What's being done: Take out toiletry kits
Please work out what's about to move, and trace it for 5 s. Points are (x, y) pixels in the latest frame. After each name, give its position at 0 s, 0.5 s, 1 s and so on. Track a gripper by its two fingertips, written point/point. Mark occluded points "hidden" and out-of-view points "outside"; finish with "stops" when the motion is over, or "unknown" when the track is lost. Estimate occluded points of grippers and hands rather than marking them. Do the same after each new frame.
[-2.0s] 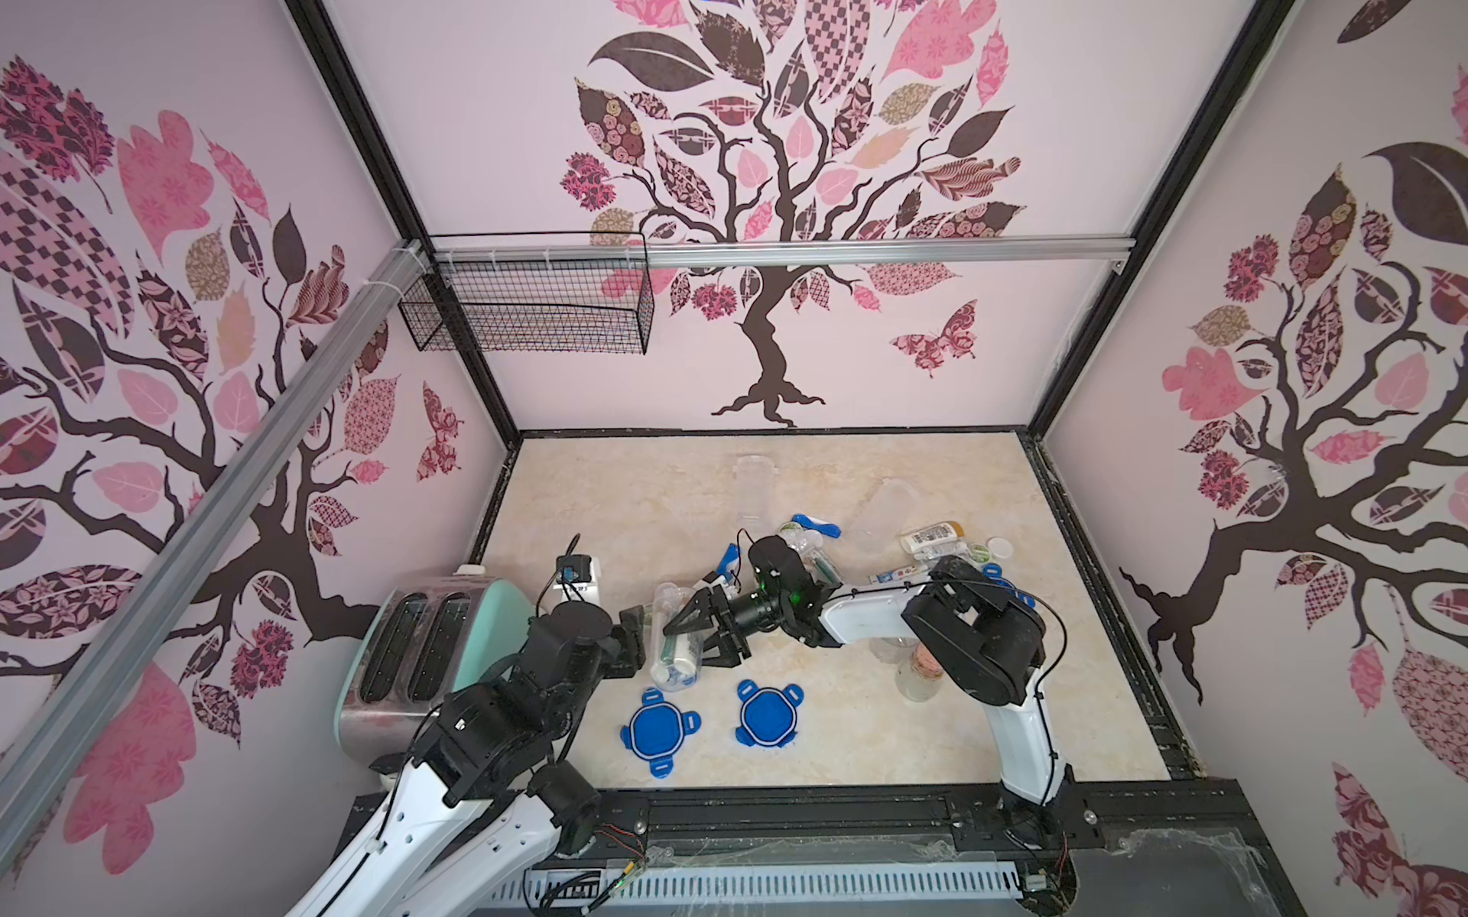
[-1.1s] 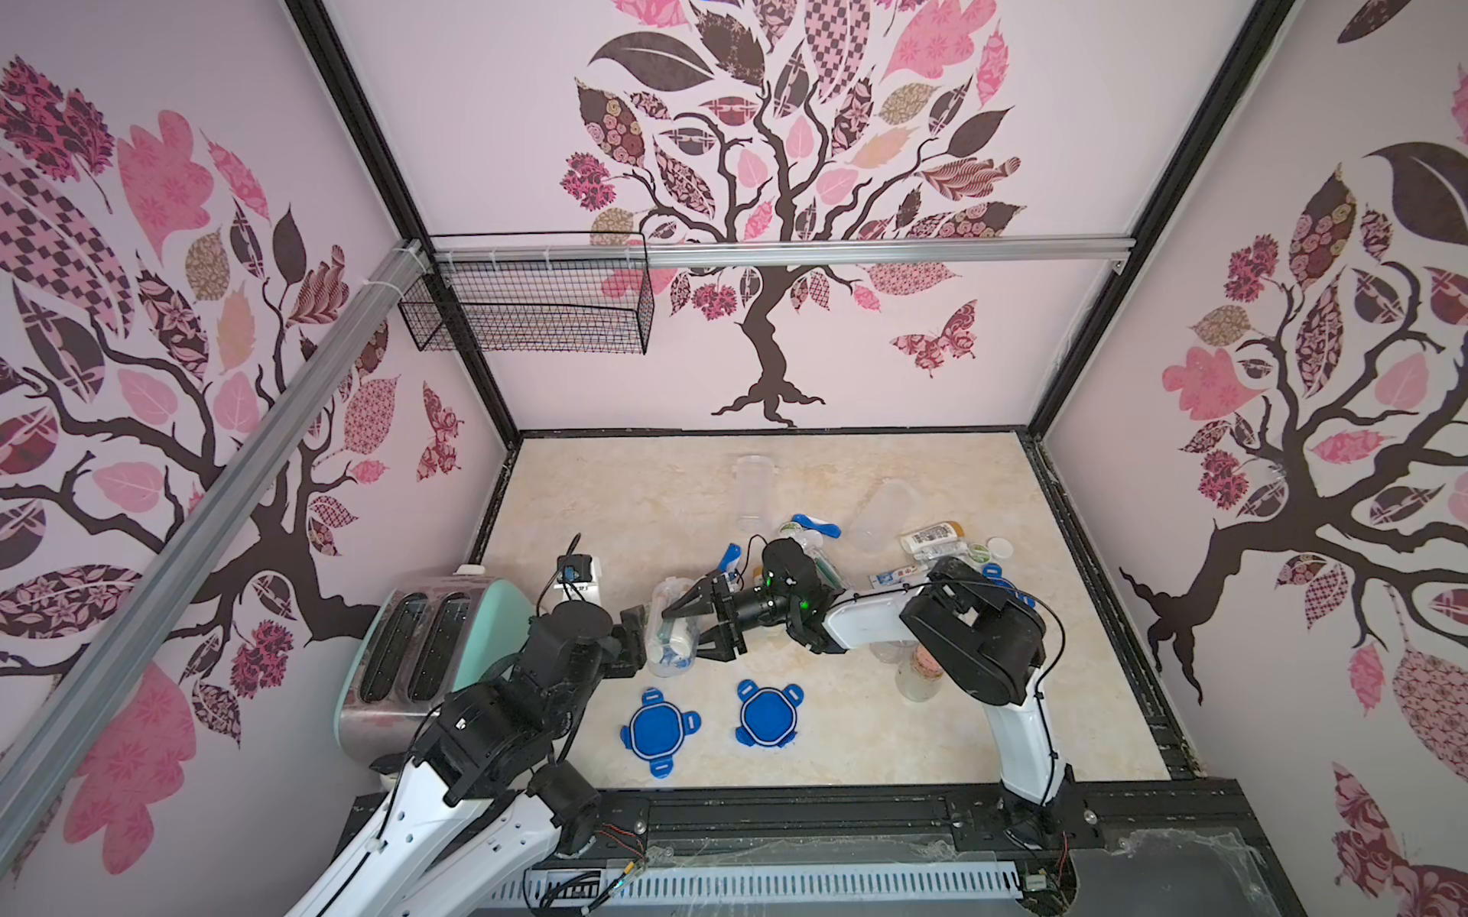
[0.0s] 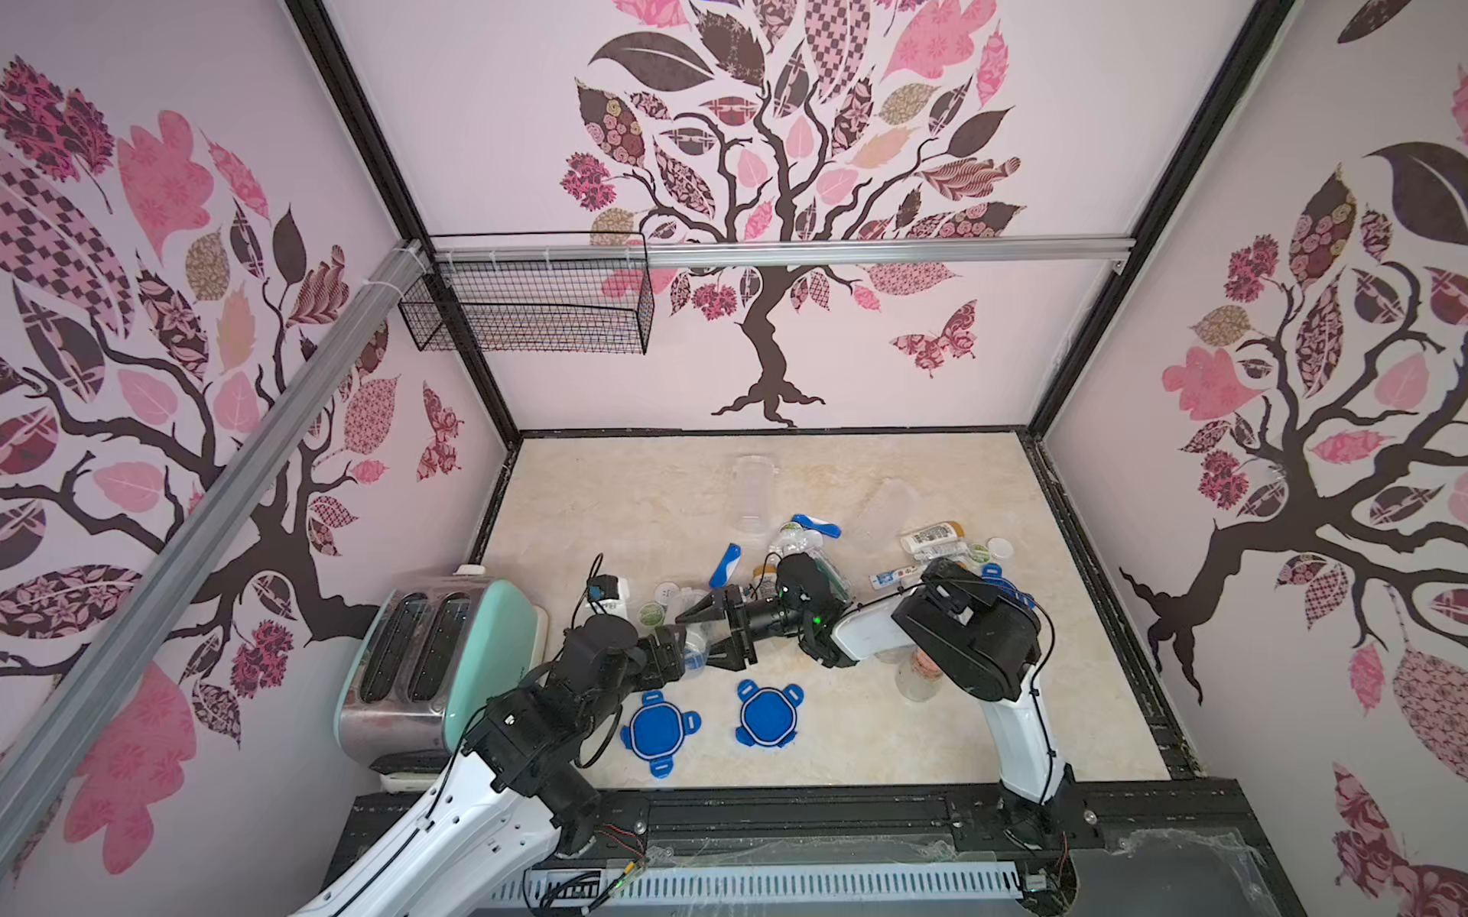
clear plastic container: (686, 628) (684, 633) (680, 627) (677, 622) (674, 617) (672, 609) (670, 602) (672, 600) stops
white bottle with yellow cap: (690, 626) (688, 628) hidden hidden hidden hidden (684, 593) (686, 588) (685, 583) stops
robot's left gripper: (635, 638)/(684, 630) (643, 649)/(696, 640) (653, 663)/(704, 656) (655, 653)/(695, 649) (648, 654)/(689, 650) (646, 648)/(686, 643) (639, 638)/(680, 632) (639, 638)/(680, 632) (637, 641)/(678, 635) (640, 628)/(680, 621) (644, 618)/(684, 611)
robot's right gripper: (677, 620)/(687, 657) (677, 626)/(688, 663) (673, 618)/(682, 655) (672, 611)/(683, 658) (676, 616)/(694, 660) (692, 618)/(721, 648) (729, 594)/(761, 609) (744, 595)/(777, 606) (747, 597)/(780, 609) (749, 600)/(782, 611) (759, 594)/(793, 601)

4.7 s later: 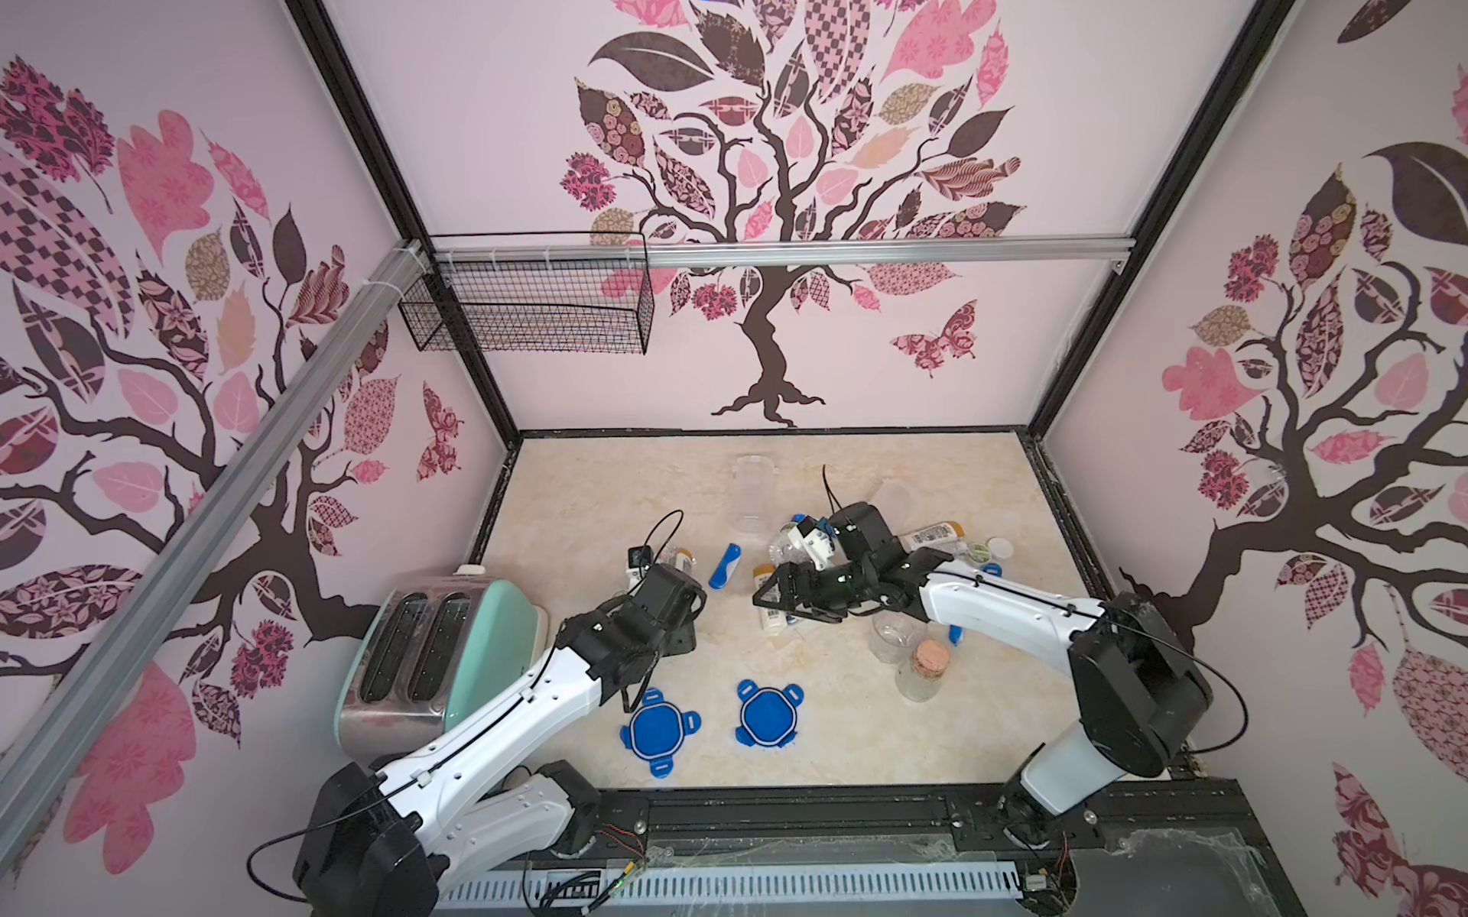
clear plastic container: (674, 589) (673, 588) (672, 596) (674, 605) (678, 615) (676, 602) (671, 583) (651, 559) (619, 532) (599, 527) (582, 523)
blue comb: hidden hidden (684, 608) (684, 617) (689, 626) (693, 631) stops
robot's left gripper: (642, 623)/(683, 616) (644, 620)/(684, 613) (642, 641)/(681, 633) (640, 649)/(680, 641) (646, 659)/(686, 651) (653, 665)/(692, 657) (642, 622)/(684, 615) (614, 565)/(655, 554) (583, 543)/(623, 529) (555, 528)/(590, 511) (559, 523)/(593, 507)
robot's right gripper: (754, 600)/(787, 610) (760, 595)/(795, 602) (761, 596)/(795, 602) (762, 598)/(796, 604) (763, 601)/(797, 607) (763, 602)/(797, 608) (763, 602)/(797, 607) (772, 610)/(806, 613) (783, 627)/(815, 628) stops

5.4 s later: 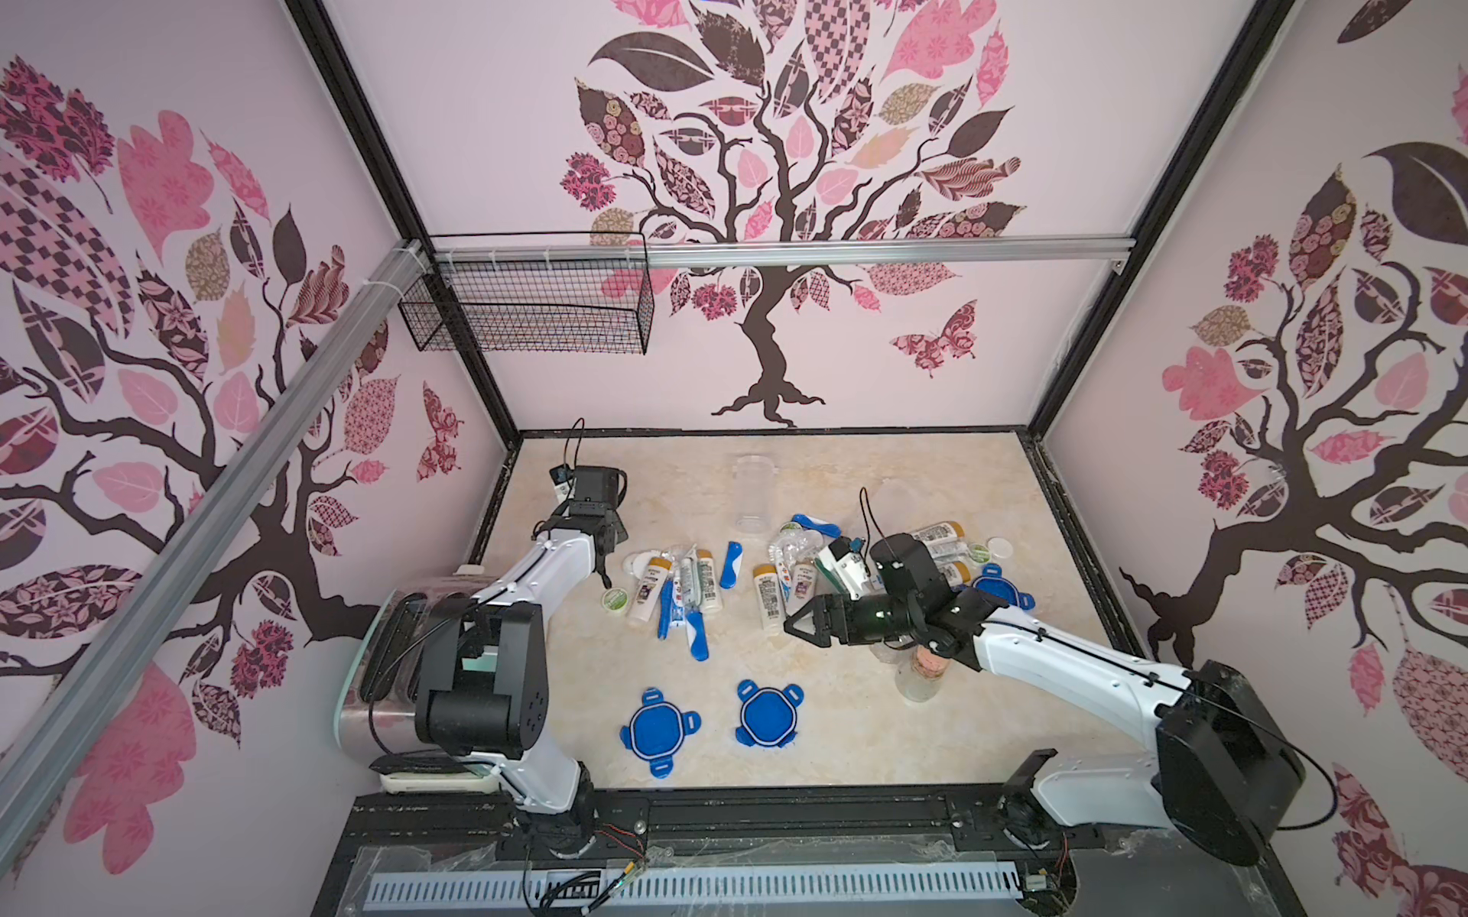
robot's left gripper: (566, 537)/(600, 521) (570, 543)/(603, 527) (570, 555)/(602, 537) (571, 582)/(605, 562) (568, 586)/(608, 563) (562, 559)/(603, 534) (613, 543)/(660, 533) (594, 547)/(642, 538) (569, 554)/(616, 544) (580, 554)/(625, 552) (567, 551)/(612, 546)
robot's right gripper: (785, 627)/(817, 627) (787, 630)/(818, 630) (787, 630)/(818, 630) (788, 633)/(819, 633) (788, 633)/(820, 633) (788, 633)/(820, 633) (789, 614)/(823, 611) (807, 561)/(850, 546) (937, 511)/(997, 523) (975, 561)/(1035, 583) (972, 555)/(1030, 575)

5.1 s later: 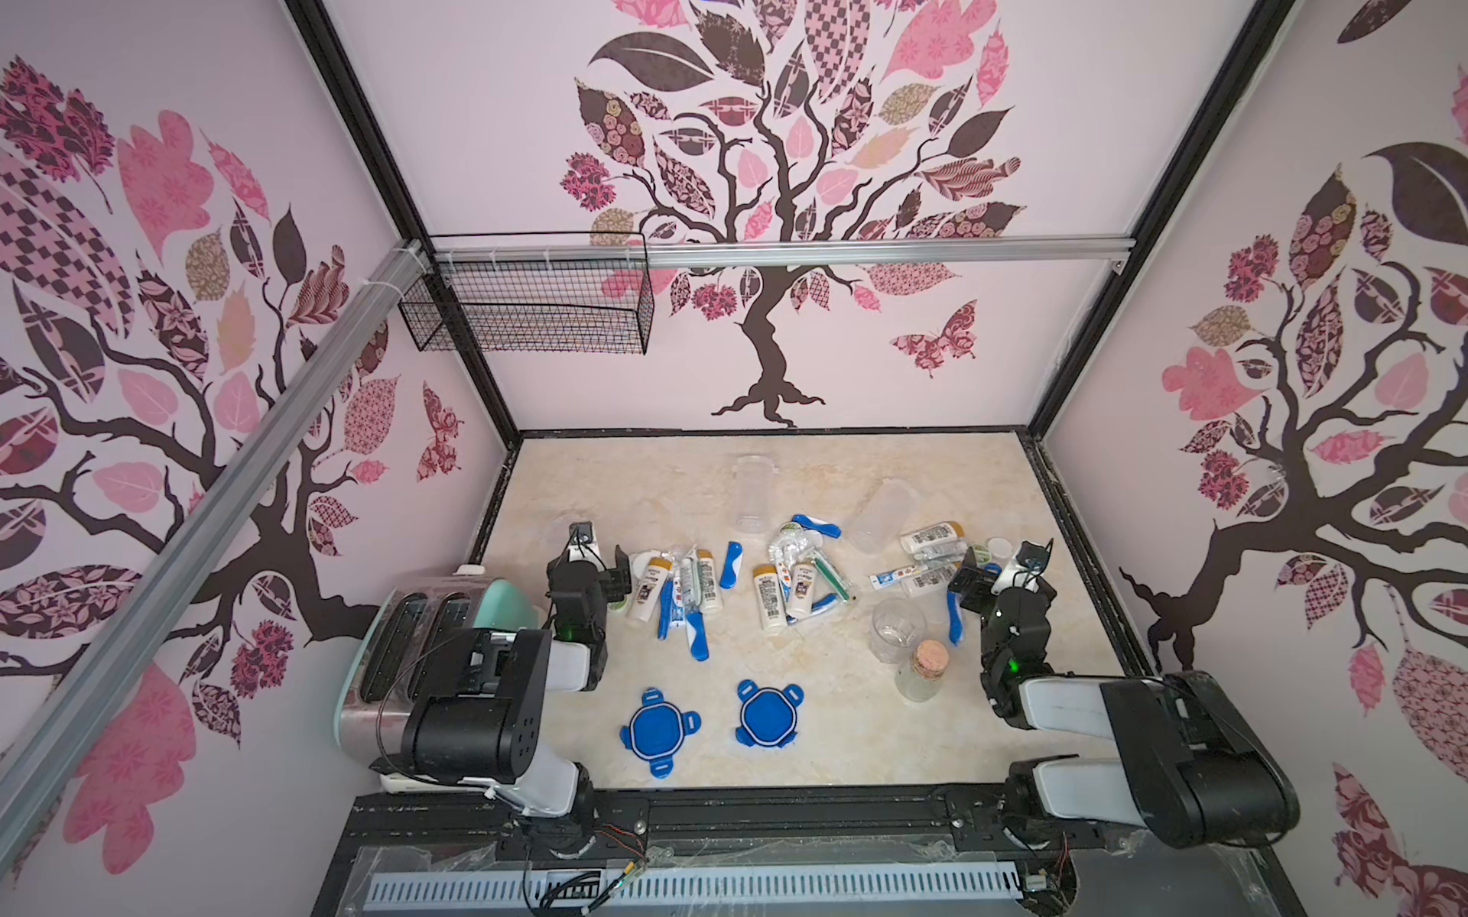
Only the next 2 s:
robot's right gripper: (971, 551)/(1029, 570) (952, 533)/(1009, 546) stops

